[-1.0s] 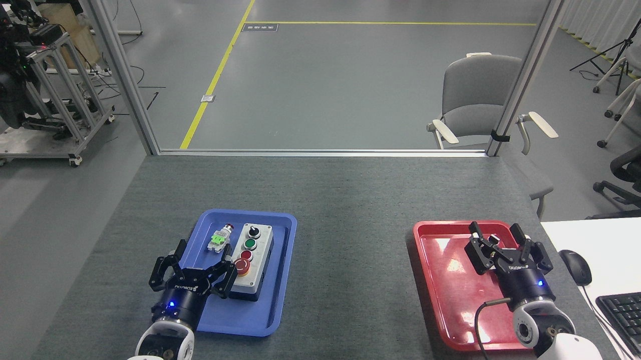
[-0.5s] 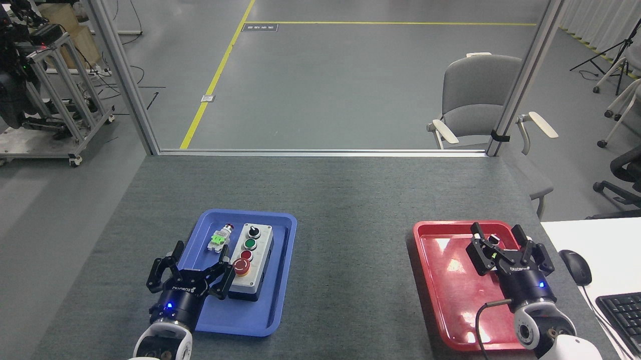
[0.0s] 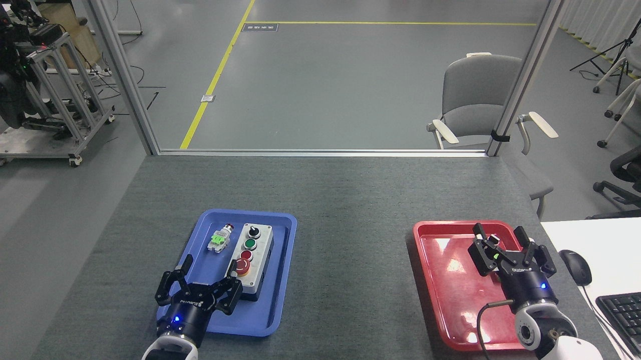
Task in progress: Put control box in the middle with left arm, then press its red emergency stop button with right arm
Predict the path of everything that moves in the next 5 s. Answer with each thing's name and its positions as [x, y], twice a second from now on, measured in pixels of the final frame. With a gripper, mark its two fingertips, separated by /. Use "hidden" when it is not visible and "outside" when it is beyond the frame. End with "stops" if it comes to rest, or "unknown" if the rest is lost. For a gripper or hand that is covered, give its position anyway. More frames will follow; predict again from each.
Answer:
grey push-button control box: [249, 261] [249, 261] [249, 261] [249, 261] [254, 258] [260, 251] [258, 233] [271, 226] [318, 248] [338, 273] [343, 288]
robot's left gripper: [191, 256]/[231, 259] [211, 273]/[251, 280] [218, 279]/[256, 284] [219, 281]/[257, 283] [244, 274]/[255, 274] [254, 267]/[256, 267] [252, 250]/[252, 250] [264, 239]/[264, 239] [318, 262]/[318, 262] [332, 290]/[332, 290] [333, 307]/[333, 307]
robot's right gripper: [515, 229]/[477, 227] [529, 230]/[490, 225] stops

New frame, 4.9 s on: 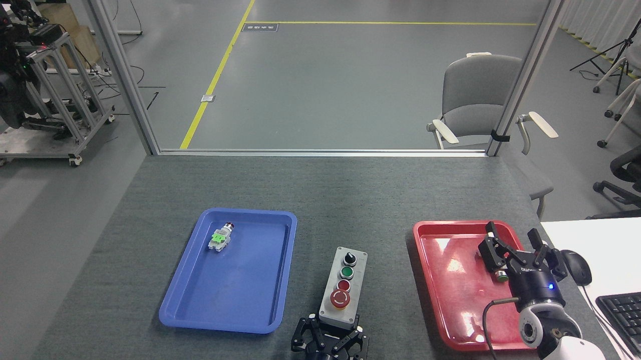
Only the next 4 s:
robot's left gripper: [336, 305]/[336, 305] [328, 308]/[329, 308] [320, 310]/[359, 319] [324, 295]/[365, 306] [265, 277]/[308, 283] [211, 256]/[251, 262] [198, 260]/[237, 264] [187, 256]/[227, 259] [180, 265]/[220, 264]
robot's right gripper: [529, 231]/[490, 225] [529, 230]/[490, 225] [529, 230]/[490, 225] [529, 228]/[495, 223] [463, 213]/[463, 213] [373, 241]/[373, 241] [334, 271]/[334, 271] [333, 284]/[333, 284] [358, 258]/[327, 278]

